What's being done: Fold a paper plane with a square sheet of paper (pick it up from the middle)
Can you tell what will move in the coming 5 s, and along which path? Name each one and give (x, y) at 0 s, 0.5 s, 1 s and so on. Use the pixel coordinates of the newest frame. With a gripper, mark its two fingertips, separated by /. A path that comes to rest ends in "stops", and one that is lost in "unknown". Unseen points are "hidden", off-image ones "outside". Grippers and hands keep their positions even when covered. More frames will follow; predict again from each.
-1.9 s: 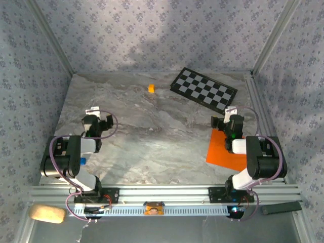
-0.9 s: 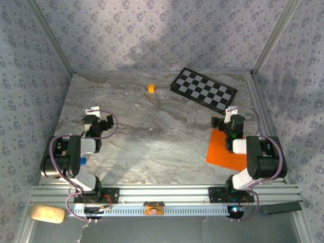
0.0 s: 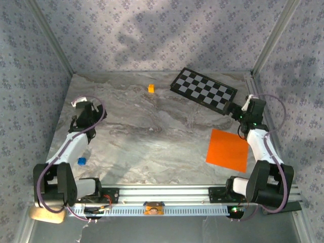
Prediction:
orange square paper sheet: (227, 150) (227, 150) (220, 148) (207, 145) (195, 141) (185, 141) (180, 141) (163, 143) (158, 145) stops
robot's left gripper: (83, 116)/(99, 108) (101, 128)/(113, 118) (114, 133)/(125, 124) (113, 135)/(125, 126) (110, 134)/(123, 126) (101, 132)/(115, 123) (106, 136)/(118, 126) (112, 138)/(126, 130) (116, 137)/(131, 132) (141, 134)/(156, 133) (149, 138)/(165, 138)
robot's right gripper: (228, 106)/(243, 113) (220, 129)/(231, 139) (217, 137)/(228, 148) (208, 136)/(219, 146) (182, 132)/(194, 140) (177, 128)/(189, 135) (178, 133)/(190, 139) (162, 133)/(173, 140) (163, 128)/(177, 138) (191, 129)/(205, 140) (188, 133)/(202, 143)

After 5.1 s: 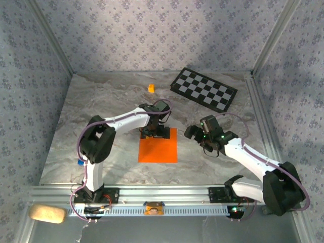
orange square paper sheet: (158, 145) (158, 145) (158, 145) (158, 145) (158, 145) (158, 145) (158, 145) (162, 139) (172, 134) (175, 135) (173, 139)
robot's left gripper: (149, 138)/(165, 138) (148, 141)/(165, 141) (148, 142)/(165, 143) (148, 142)/(165, 143) (148, 142)/(165, 143) (148, 142)/(164, 143) (152, 142)/(162, 143) (156, 135)/(165, 135) (166, 130)/(171, 128) (170, 138)/(175, 136) (165, 139)/(171, 137)
robot's right gripper: (188, 134)/(202, 143) (187, 136)/(202, 144) (187, 138)/(202, 146) (188, 138)/(202, 147) (188, 138)/(203, 147) (188, 138)/(203, 147) (189, 136)/(204, 144) (193, 132)/(207, 141) (197, 126)/(209, 137) (193, 127)/(201, 134) (183, 136)/(188, 140)

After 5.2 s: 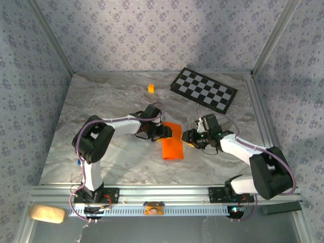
orange square paper sheet: (172, 141) (169, 141) (167, 142) stops
robot's left gripper: (163, 139)/(171, 137) (158, 137)/(166, 136) (155, 138)/(162, 138) (152, 139)/(160, 139) stops

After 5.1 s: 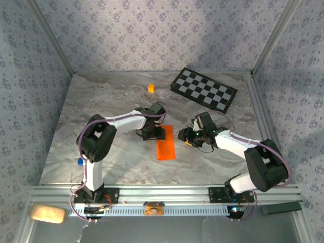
robot's left gripper: (151, 140)/(161, 139) (151, 140)/(161, 139) (151, 140)/(161, 139) (151, 140)/(161, 140) (151, 140)/(161, 140) (152, 139)/(162, 139) (154, 131)/(159, 130) (164, 135)/(164, 135) (160, 141)/(160, 141) (160, 140)/(160, 140) (159, 145)/(159, 145)
robot's right gripper: (178, 138)/(185, 141) (179, 138)/(182, 140) (174, 141)/(174, 141) (169, 140)/(169, 140) stops

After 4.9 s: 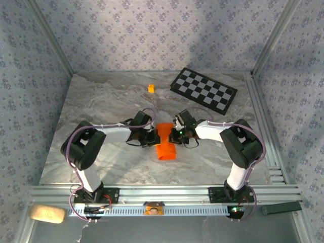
robot's left gripper: (160, 143)/(160, 143) (159, 145)/(159, 145) (160, 148)/(160, 148) (159, 149)/(159, 149) (160, 153)/(160, 153) (158, 154)/(158, 154) (160, 155)/(161, 155) (158, 159)/(158, 159) (155, 161)/(156, 161) (161, 155)/(162, 155) (157, 163)/(158, 163)

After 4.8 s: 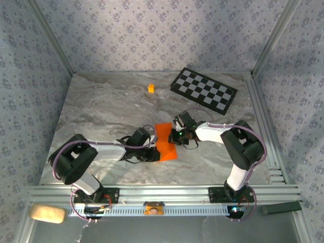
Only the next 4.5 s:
robot's left gripper: (160, 159)/(160, 159) (157, 157)/(158, 157) (159, 135)/(160, 135) (158, 138)/(159, 138) (159, 132)/(160, 131) (157, 133)/(158, 133) (158, 129)/(159, 129) (157, 130)/(158, 129) (154, 125)/(154, 125) (150, 121)/(151, 121)

